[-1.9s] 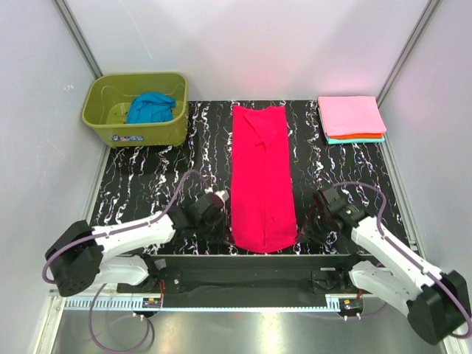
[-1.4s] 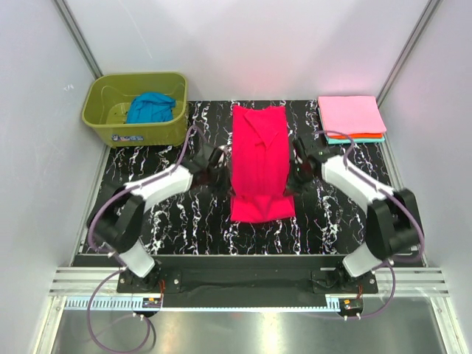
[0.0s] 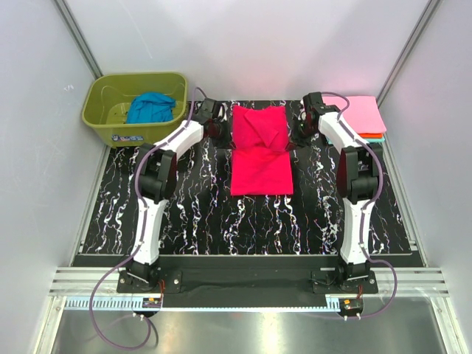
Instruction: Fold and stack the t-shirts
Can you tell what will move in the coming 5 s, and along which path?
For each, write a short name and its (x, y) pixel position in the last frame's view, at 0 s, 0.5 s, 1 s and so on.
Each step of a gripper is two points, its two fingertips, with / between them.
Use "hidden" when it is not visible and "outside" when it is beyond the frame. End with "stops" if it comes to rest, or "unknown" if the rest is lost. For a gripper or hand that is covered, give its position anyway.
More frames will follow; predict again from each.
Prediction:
red t-shirt: (261, 151) (261, 149) (261, 149) (261, 149) (260, 151) (261, 165) (262, 174) stops
left gripper: (233, 149)/(235, 147) (232, 147)/(235, 144) (229, 152)/(235, 148) (231, 189)/(236, 186) (231, 193)/(233, 191) (228, 209)/(229, 207) (228, 218)/(231, 216) (231, 200)/(235, 197) (233, 190)/(237, 187) (235, 188)/(239, 185) (236, 187)/(240, 184)
right gripper: (286, 150)/(286, 147) (287, 148)/(286, 145) (296, 163)/(288, 161) (295, 189)/(289, 184) (293, 191)/(290, 189) (296, 207)/(295, 205) (298, 218)/(295, 214) (292, 208)/(289, 205) (288, 202)/(284, 199) (280, 187)/(276, 184) (277, 178)/(273, 174)

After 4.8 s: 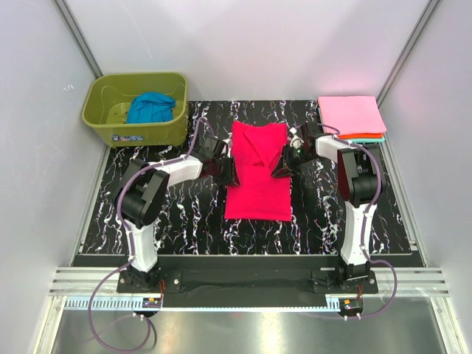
red t-shirt: (259, 173) (259, 173) (259, 173) (259, 173) (259, 173) (259, 173) (258, 179) (258, 185) (259, 183) (258, 177) (256, 170)
left gripper: (236, 187)/(240, 184) (236, 187)/(240, 184) (234, 179)/(240, 176) (224, 203)/(230, 200) (223, 221)/(229, 216) (226, 221)/(230, 217) (228, 223)/(230, 221) (228, 218)/(230, 215) (225, 190)/(227, 188) (224, 162)/(226, 160) (225, 149)/(227, 147)
right gripper: (274, 178)/(271, 175) (283, 177)/(279, 173) (290, 169)/(282, 164) (297, 209)/(290, 201) (294, 221)/(286, 212) (292, 221)/(287, 215) (296, 219)/(294, 216) (302, 212)/(300, 209) (298, 184)/(296, 181) (288, 155)/(287, 152) (282, 144)/(281, 142)

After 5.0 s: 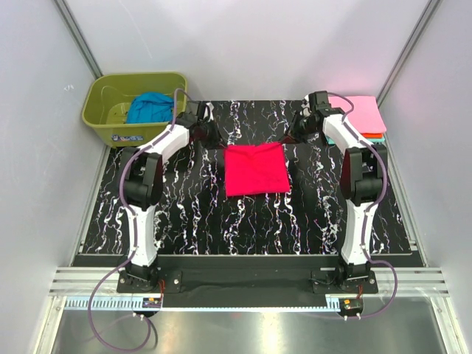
red t-shirt: (256, 170) (251, 162) (247, 157) (247, 157) (247, 157) (247, 157) (249, 168) stops
left gripper: (225, 148)/(227, 146) (221, 142)/(223, 139) (218, 135)/(223, 132) (218, 145)/(225, 142) (219, 168)/(228, 165) (218, 178)/(224, 175) (216, 187)/(221, 184) (224, 158)/(231, 155) (224, 147)/(233, 145) (223, 144)/(232, 142) (223, 139)/(231, 137)
right gripper: (282, 143)/(280, 141) (282, 135)/(278, 132) (284, 144)/(278, 138) (283, 162)/(275, 155) (279, 171)/(270, 166) (277, 174)/(272, 170) (279, 186)/(275, 183) (282, 166)/(277, 163) (280, 156)/(276, 153) (278, 152)/(276, 149) (277, 150)/(275, 148)

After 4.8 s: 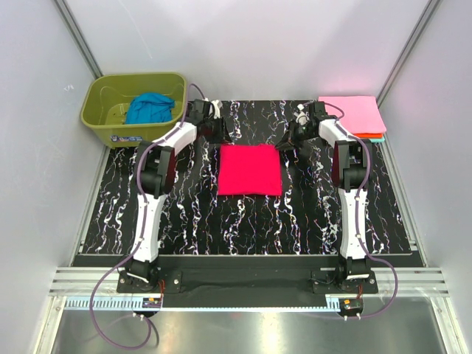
left gripper: (223, 144)/(232, 142) (221, 130)/(229, 128) (224, 149)/(229, 147) (223, 143)/(228, 141) (218, 137)/(227, 135) (218, 145)/(225, 143) (217, 154)/(224, 151) (216, 161)/(221, 158) (212, 159)/(218, 157) (210, 170)/(217, 168) (210, 184)/(217, 183)
right gripper: (277, 150)/(275, 148) (277, 150)/(275, 148) (277, 151)/(275, 148) (278, 149)/(274, 145) (284, 142)/(275, 138) (282, 145)/(271, 141) (280, 148)/(268, 143) (278, 151)/(265, 146) (278, 152)/(270, 149) (277, 154)/(272, 152) (275, 156)/(272, 154)

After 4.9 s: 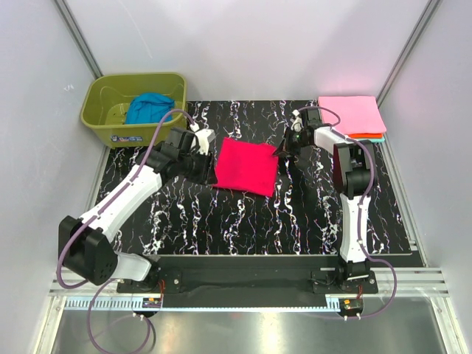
red t-shirt: (246, 167) (246, 167) (244, 167) (271, 159) (295, 146) (320, 132) (338, 122) (343, 118) (348, 114) (353, 109) (352, 109)
left gripper: (209, 184)/(217, 183) (210, 184)/(218, 182) (204, 179)/(210, 176) (202, 180)/(209, 177) (203, 181)/(210, 178) (204, 181)/(212, 178) stops
right gripper: (275, 156)/(273, 154) (273, 153)/(271, 151) (272, 153)/(269, 150) (298, 143)/(296, 140) (316, 124)/(313, 121) (333, 105)/(330, 101) (349, 92)/(346, 88) (359, 88)/(356, 84) (365, 83)/(362, 79) (372, 78)/(369, 73) (371, 78)/(368, 74)

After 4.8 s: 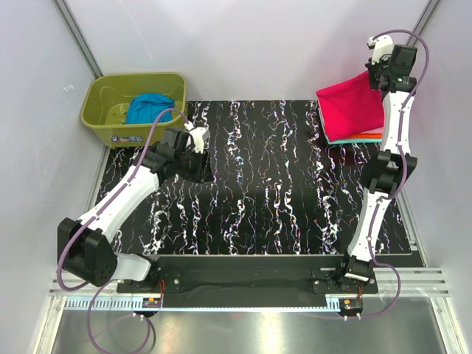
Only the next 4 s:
left gripper: (206, 182)/(214, 180) (205, 184)/(213, 181) (205, 184)/(212, 182) (205, 181)/(213, 179) (206, 179)/(213, 176) (206, 179)/(213, 175) (206, 174)/(214, 169) (202, 174)/(213, 164) (187, 192)/(207, 174)
right gripper: (371, 75)/(368, 71) (372, 84)/(369, 80) (380, 85)/(377, 80) (370, 95)/(366, 90) (359, 106)/(353, 99) (347, 124)/(341, 119) (336, 137)/(329, 130) (330, 158)/(319, 146) (330, 193)/(316, 173)

